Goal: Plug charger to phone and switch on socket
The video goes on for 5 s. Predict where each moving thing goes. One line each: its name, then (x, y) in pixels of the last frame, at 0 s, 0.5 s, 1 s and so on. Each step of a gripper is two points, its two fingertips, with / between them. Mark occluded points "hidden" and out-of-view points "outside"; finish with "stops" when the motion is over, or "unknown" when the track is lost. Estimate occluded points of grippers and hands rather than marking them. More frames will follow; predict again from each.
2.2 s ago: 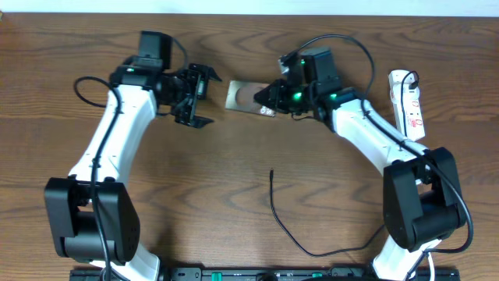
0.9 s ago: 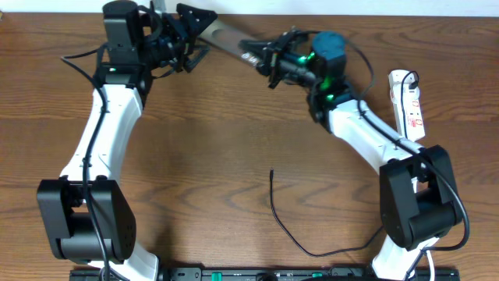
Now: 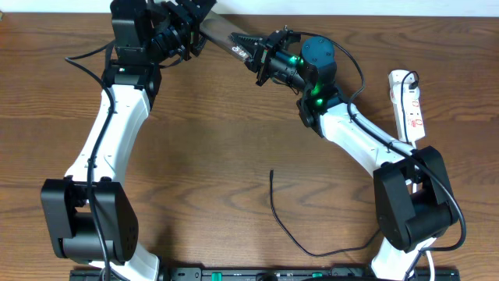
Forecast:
Galaxy smartphone: (224, 36) (225, 34) (224, 34) (224, 34) (220, 34) (220, 35) (216, 34) (197, 30) (148, 35) (132, 45) (133, 48)
robot's left gripper: (212, 22)/outside (211, 19)/(213, 2) (212, 24)/(213, 7) (212, 18)/(212, 12) (212, 16)/(212, 15) (212, 16)/(212, 15) (212, 17)/(212, 15) (180, 12)/(180, 11) (128, 14)/(128, 13) (128, 23)/(128, 22) (128, 23)/(128, 23)
robot's right gripper: (231, 38)/(231, 39) (232, 36)/(232, 37) (231, 36)/(231, 37) (231, 36)/(231, 37) (227, 38)/(227, 39) (227, 37)/(226, 42) (226, 23)/(221, 58) (226, 23)/(221, 58) (231, 26)/(231, 57) (233, 70)/(250, 93) (253, 100)/(284, 117)

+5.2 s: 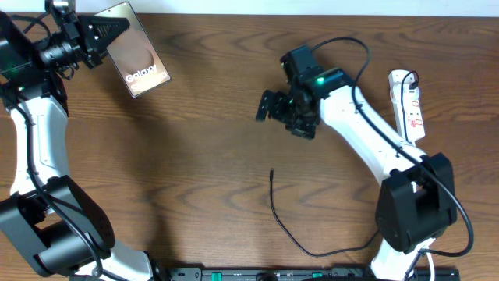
black charger cable: (343, 250) (343, 250) (343, 250) (343, 250) (343, 250) (343, 250) (343, 251) (343, 251) (342, 249) (340, 248) (335, 237)
robot's right gripper: (257, 118)/(291, 132) (244, 157)/(278, 165) (247, 162)/(281, 169) (244, 170)/(274, 175) (250, 174)/(269, 177) (247, 179)/(266, 181) (250, 183)/(270, 185) (252, 184)/(266, 186) (257, 185)/(260, 186) (258, 185)/(258, 185) (239, 173)/(239, 173)

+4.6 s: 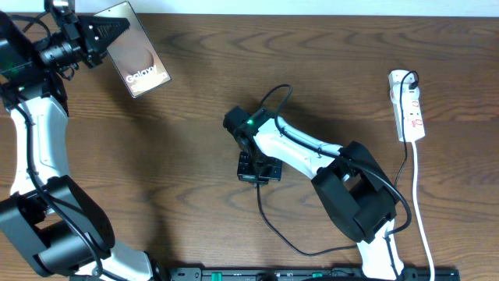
Galaxy smartphone: (133, 49) (133, 49) (133, 49) (139, 49) (150, 50) (151, 50) (153, 50) (157, 51) (158, 51) (158, 51) (162, 49)
black charger cable: (340, 248) (334, 234) (328, 219) (321, 205) (313, 193) (312, 185) (312, 178) stops
robot's left gripper: (128, 23)/(128, 23) (128, 23)/(128, 23) (128, 23)/(128, 23) (130, 23)/(129, 23) (150, 24)/(150, 24) (150, 24)/(150, 24) (156, 24)/(156, 24) (159, 25)/(159, 25) (159, 25)/(159, 24) (159, 24)/(159, 24) (164, 23)/(164, 23)
robot's right gripper: (258, 185)/(258, 185) (231, 168)/(231, 168) (206, 159)/(206, 159) (199, 150)/(199, 150) (189, 132)/(189, 132) (186, 119)/(186, 119) (184, 114)/(184, 114) (183, 111)/(183, 111) stops

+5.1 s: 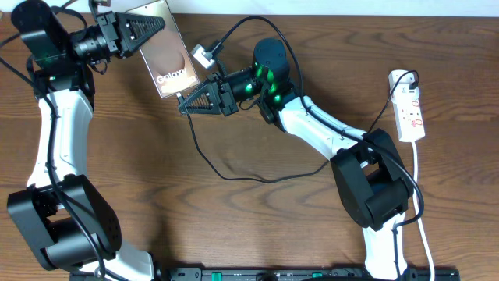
robot's right gripper: (181, 108)/(181, 108) (182, 108)/(182, 108) (183, 107)/(183, 107) (183, 107)/(183, 107) (184, 106)/(184, 106) (185, 105)/(185, 105) (185, 104)/(185, 104) (184, 102)/(184, 102) (184, 100)/(184, 100) (184, 100)/(184, 100) (188, 98)/(188, 98)

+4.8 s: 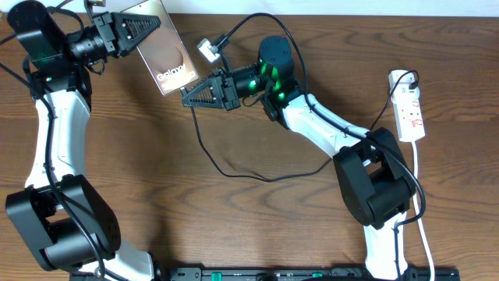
Galaxy smartphone: (160, 45) (161, 44) (162, 44) (162, 44) (161, 43) (162, 42) (165, 45) (154, 49) (137, 58) (149, 79) (161, 100)
black charger cable: (310, 174) (311, 174) (312, 173) (312, 173) (312, 173) (312, 173) (312, 173) (308, 170) (303, 171) (307, 183) (312, 194)
robot's left gripper: (160, 22)/(160, 21) (160, 22)/(160, 22) (160, 22)/(160, 22) (161, 22)/(161, 21) (161, 21)/(161, 21) (162, 22)/(163, 22) (168, 27)/(168, 27) (157, 28)/(157, 27) (119, 44)/(118, 43) (148, 78)/(148, 77) (162, 96)/(163, 95)
robot's right gripper: (185, 100)/(185, 100) (190, 95)/(190, 95) (189, 95)/(189, 95) (189, 95)/(189, 95) (188, 94)/(188, 94) (187, 89)/(187, 89) (185, 88)/(186, 78) (188, 83)/(189, 73) (217, 62)/(218, 56) (231, 61)/(231, 57) (232, 66)/(231, 61)

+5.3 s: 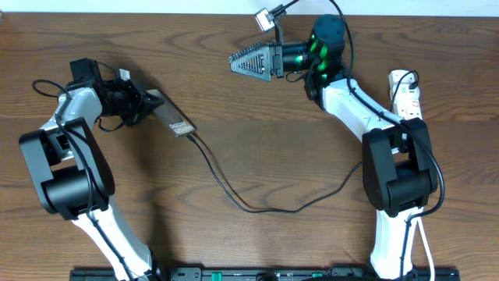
Galaxy smartphone: (168, 112) (168, 113) (169, 115) (169, 117) (170, 119) (171, 121) (172, 121) (175, 120) (178, 119) stops
robot's left gripper: (161, 102)/(161, 101) (160, 103)/(161, 102) (160, 104)/(161, 103) (161, 107)/(161, 106) (161, 111)/(162, 110) (161, 111)/(162, 110) (161, 112)/(163, 109) (160, 114)/(163, 108) (160, 115)/(164, 107) (160, 115)/(164, 107) (155, 121)/(167, 97)

